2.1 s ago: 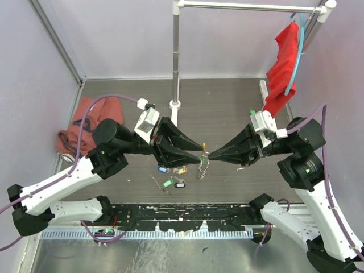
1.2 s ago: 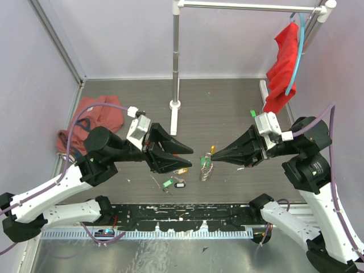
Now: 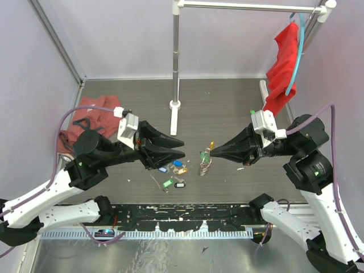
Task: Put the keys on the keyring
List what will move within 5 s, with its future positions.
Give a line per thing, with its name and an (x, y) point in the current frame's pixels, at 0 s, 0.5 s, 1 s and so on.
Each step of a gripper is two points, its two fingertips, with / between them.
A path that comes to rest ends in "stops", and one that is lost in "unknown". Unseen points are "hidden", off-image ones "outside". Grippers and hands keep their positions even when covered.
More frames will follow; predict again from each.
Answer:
metal keyring with yellow clasp: (206, 159) (206, 153) (206, 147) (208, 146) (209, 145) (208, 143) (202, 138) (197, 131) stops
robot's left gripper: (185, 144)/(186, 153) (195, 148)/(196, 156) (195, 142)/(198, 159) (201, 138)/(206, 155) (204, 143)/(206, 148) (204, 145)/(204, 145) (196, 139)/(196, 139) (194, 134)/(194, 134) stops
robot's right gripper: (210, 150)/(210, 150) (210, 143)/(210, 143) (211, 136)/(211, 136) (211, 134)/(211, 134) (210, 134)/(210, 134) (210, 134)/(211, 130) (212, 128)/(217, 120) (204, 123)/(207, 121) (203, 123)/(204, 121) (196, 127)/(197, 126) (193, 128)/(194, 127)

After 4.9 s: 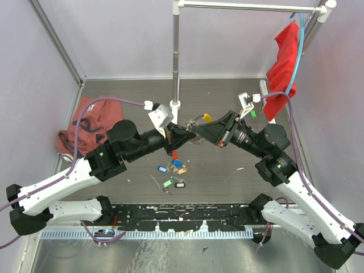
metal keyring with yellow clasp: (198, 129) (196, 130) (192, 134) (192, 135) (184, 133) (185, 136) (188, 141) (190, 143) stops
robot's left gripper: (194, 132)/(194, 132) (193, 133)/(193, 133) (188, 136)/(188, 136) (189, 137)/(189, 137) (179, 135)/(179, 135) (183, 140)/(183, 140) (186, 144)/(186, 144) stops
robot's right gripper: (193, 128)/(194, 127) (204, 131)/(208, 125) (210, 130)/(213, 124) (210, 128)/(213, 121) (189, 145)/(191, 137) (193, 136)/(196, 128) (189, 139)/(191, 132) (189, 138)/(190, 134) stops

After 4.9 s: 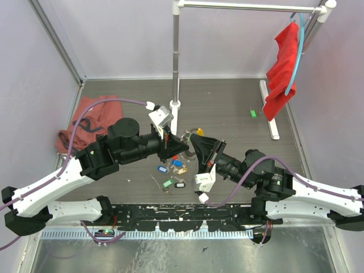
metal keyring with yellow clasp: (192, 144) (192, 144) (196, 143) (197, 144) (202, 143) (198, 146) (200, 155) (196, 160) (194, 163) (195, 163) (195, 166)
robot's left gripper: (188, 145)/(188, 145) (188, 145)/(188, 145) (185, 143)/(187, 146) (182, 142)/(188, 153) (173, 138)/(178, 151) (175, 138)/(179, 151) (181, 153)/(181, 157) (189, 160)/(188, 162) (190, 158)/(189, 161) (191, 156)/(191, 159) (191, 156)/(191, 159)
robot's right gripper: (190, 137)/(191, 135) (191, 136)/(191, 136) (192, 136)/(192, 136) (197, 134)/(198, 134) (204, 136)/(204, 135) (203, 135)/(203, 135) (199, 148)/(199, 148) (196, 152)/(196, 151) (195, 155)/(195, 155) stops

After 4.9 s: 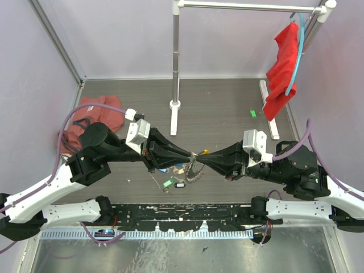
metal keyring with yellow clasp: (196, 165) (190, 168) (194, 167) (187, 161) (182, 164) (177, 169) (173, 175) (173, 178) (173, 180) stops
robot's left gripper: (191, 155)/(191, 158) (192, 158)/(192, 161) (192, 159)/(192, 159) (186, 152)/(186, 152) (183, 152)/(183, 152) (175, 158)/(175, 158) (178, 162)/(178, 162) (178, 162)/(178, 162) (179, 166)/(179, 166) (179, 167)/(179, 168) (174, 156)/(174, 169)
robot's right gripper: (194, 157)/(195, 157) (191, 158)/(191, 157) (192, 159)/(193, 155) (205, 160)/(209, 145) (199, 162)/(204, 148) (192, 169)/(194, 158) (179, 172)/(180, 163) (184, 166)/(186, 157) (178, 171)/(180, 163) (180, 168)/(180, 167) (185, 169)/(185, 168)

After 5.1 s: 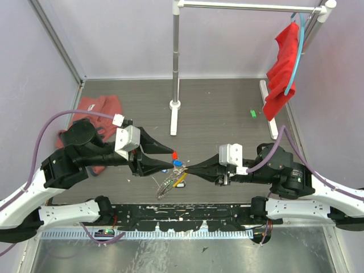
metal keyring with yellow clasp: (172, 182) (169, 180) (172, 177) (172, 176) (187, 171) (183, 175) (182, 177) (183, 174) (188, 170) (191, 169) (188, 166)
robot's left gripper: (174, 153)/(175, 165) (185, 155)/(185, 163) (184, 157)/(184, 162) (186, 160)/(186, 160) (185, 161)/(185, 161) (185, 163)/(185, 163) (184, 165)/(184, 165) (184, 165)/(184, 165) (183, 165)/(183, 165) (179, 158)/(179, 165) (183, 154)/(184, 161)
robot's right gripper: (185, 169)/(185, 168) (182, 165)/(182, 165) (186, 162)/(186, 161) (186, 162)/(186, 160) (193, 164)/(194, 155) (185, 169)/(187, 160) (186, 167)/(187, 159) (185, 167)/(186, 161) (184, 164)/(184, 164) (190, 163)/(190, 163) (187, 160)/(187, 159)

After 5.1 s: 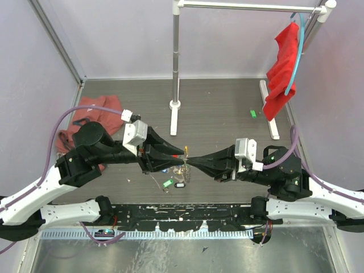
metal keyring with yellow clasp: (187, 165) (186, 167) (185, 165) (183, 168) (181, 173) (180, 176) (187, 176) (185, 173) (185, 170) (184, 170) (187, 168)
robot's left gripper: (184, 153)/(185, 161) (186, 158)/(186, 158) (183, 157)/(183, 157) (181, 161)/(181, 161) (179, 169)/(179, 169) (178, 170)/(178, 170) (172, 159)/(172, 167) (180, 156)/(180, 163) (182, 156)/(182, 166) (182, 160)/(182, 162) (182, 161)/(182, 161)
robot's right gripper: (187, 159)/(187, 159) (187, 159)/(187, 159) (197, 158)/(200, 146) (186, 168)/(188, 157) (183, 171)/(185, 162) (180, 170)/(180, 170) (187, 169)/(187, 168) (185, 165)/(185, 165) (181, 163)/(181, 163) (182, 162)/(182, 162) (183, 164)/(184, 158)

